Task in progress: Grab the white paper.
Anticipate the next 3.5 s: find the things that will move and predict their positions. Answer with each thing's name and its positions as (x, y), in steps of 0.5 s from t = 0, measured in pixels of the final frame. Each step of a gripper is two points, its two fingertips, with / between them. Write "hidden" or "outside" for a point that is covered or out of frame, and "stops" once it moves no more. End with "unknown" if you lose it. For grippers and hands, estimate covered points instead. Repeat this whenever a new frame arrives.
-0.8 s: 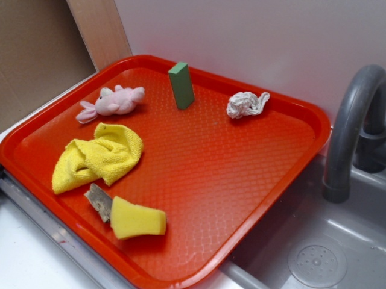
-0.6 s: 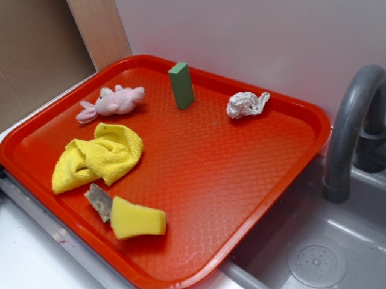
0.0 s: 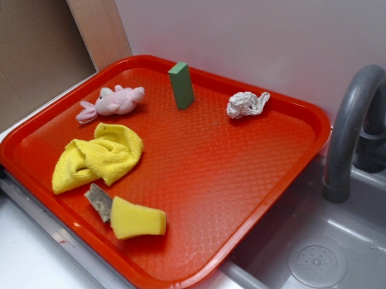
crumpled white paper: (247, 105) (247, 105) (247, 105) (247, 105) (247, 108) (248, 112) (202, 87) (129, 31)
robot's right gripper: outside (81, 17)/(116, 23) (172, 53)/(210, 60) (220, 90)/(259, 101) (241, 104)/(279, 118) (245, 110)/(267, 117) (202, 91)/(217, 96) (130, 28)/(145, 29)

